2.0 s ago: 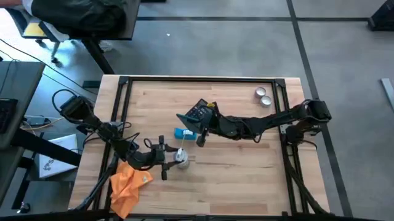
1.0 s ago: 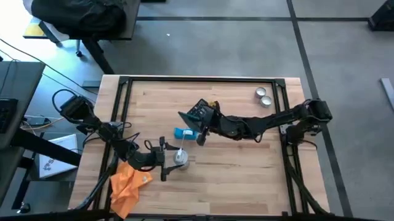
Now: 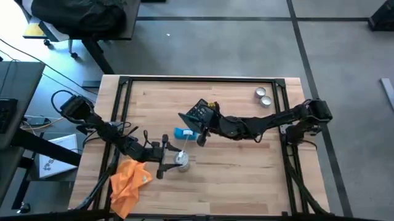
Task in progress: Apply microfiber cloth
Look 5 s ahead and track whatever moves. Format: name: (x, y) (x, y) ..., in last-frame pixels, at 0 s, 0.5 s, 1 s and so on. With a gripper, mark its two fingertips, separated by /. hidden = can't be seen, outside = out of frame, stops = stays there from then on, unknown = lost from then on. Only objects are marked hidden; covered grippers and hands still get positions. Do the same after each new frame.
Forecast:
smartphone with teal case: (192, 123) (192, 123) (197, 122) (203, 127) (206, 130) (199, 121) (194, 115) (193, 115) (193, 116) (202, 117) (209, 122)
right gripper: (188, 118)/(190, 123) (188, 118)/(190, 123) (193, 118)/(194, 123) (199, 124)/(199, 128) (200, 126)/(201, 130) (196, 117)/(196, 121) (191, 110)/(192, 115) (190, 110)/(191, 115) (190, 111)/(191, 116) (199, 113)/(199, 117) (206, 118)/(206, 123)

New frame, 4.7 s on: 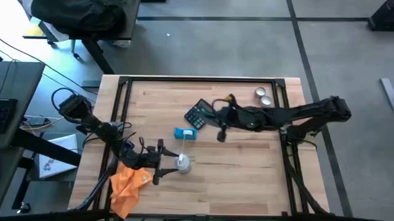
smartphone with teal case: (208, 118) (210, 125) (212, 132) (209, 131) (201, 127) (192, 121) (190, 118) (189, 118) (188, 119) (187, 119) (191, 120)
left gripper: (180, 155)/(179, 170) (180, 154)/(179, 169) (180, 152)/(180, 168) (184, 151)/(184, 167) (187, 152)/(187, 167) (187, 153)/(187, 168) (185, 154)/(186, 167) stops
right gripper: (205, 114)/(205, 118) (206, 121)/(206, 125) (207, 128)/(207, 132) (205, 126)/(205, 131) (199, 123)/(199, 127) (191, 117)/(191, 121) (189, 115)/(189, 119) (187, 114)/(188, 118) (186, 115)/(186, 119) (185, 115)/(185, 120) (188, 116)/(189, 121)

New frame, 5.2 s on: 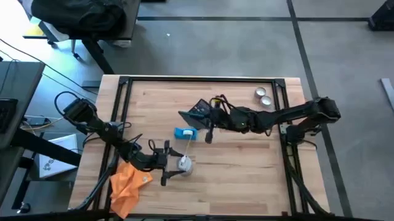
smartphone with teal case: (194, 120) (196, 128) (195, 127) (192, 126) (191, 123) (191, 122) (195, 128) (199, 133) (202, 135) (201, 131) (200, 126)
right gripper: (191, 117)/(191, 121) (193, 125)/(194, 129) (192, 124)/(193, 128) (189, 122)/(190, 126) (188, 120)/(189, 124) (188, 119)/(189, 123) (193, 125)/(193, 129) (197, 131)/(197, 135) (200, 133)/(199, 137) (200, 129)/(199, 133) (200, 125)/(199, 129)

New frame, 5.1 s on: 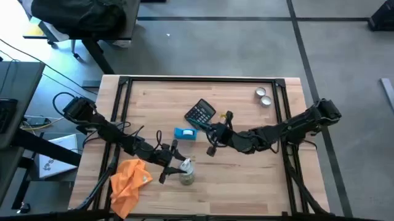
clear squeeze bottle: (187, 172) (184, 167) (184, 163) (185, 162) (186, 162) (187, 164) stops
smartphone with teal case: (200, 125) (205, 129) (208, 131) (208, 131) (213, 133) (218, 136) (215, 134) (208, 131) stops
left gripper: (189, 161)/(187, 173) (186, 156)/(184, 169) (185, 153)/(183, 167) (184, 153)/(183, 167) (181, 151)/(181, 165) (180, 153)/(181, 167) (180, 157)/(182, 170) (183, 157)/(185, 171) (188, 155)/(188, 173) (191, 155)/(188, 173) (193, 156)/(187, 173)
right gripper: (200, 124)/(199, 128) (205, 128)/(203, 132) (207, 130)/(206, 134) (207, 130)/(206, 134) (212, 132)/(211, 135) (217, 134)/(216, 138) (213, 131)/(212, 135) (206, 127)/(206, 131) stops

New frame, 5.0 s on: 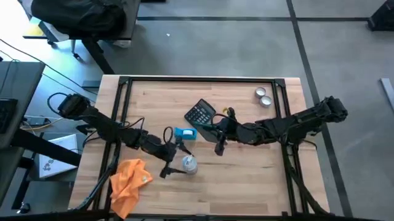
clear squeeze bottle: (190, 165) (191, 165) (191, 166) (191, 167) (192, 166) (191, 164) (190, 161) (188, 158) stops
smartphone with teal case: (206, 132) (210, 137) (213, 136) (214, 135) (214, 135) (216, 132) (219, 129) (210, 118) (199, 113) (196, 112) (195, 112)
left gripper: (193, 156)/(187, 173) (199, 155)/(192, 173) (198, 159)/(191, 175) (198, 160)/(191, 174) (199, 160)/(193, 171) (198, 158)/(193, 168) (196, 154)/(193, 166) (192, 150)/(191, 162) stops
right gripper: (203, 127)/(203, 131) (206, 132)/(206, 136) (209, 131)/(209, 135) (211, 131)/(210, 135) (211, 130)/(210, 135) (213, 129)/(212, 133) (216, 126)/(214, 130) (209, 116)/(208, 120) (198, 111)/(197, 115) (195, 110)/(194, 114) (195, 110)/(193, 114)

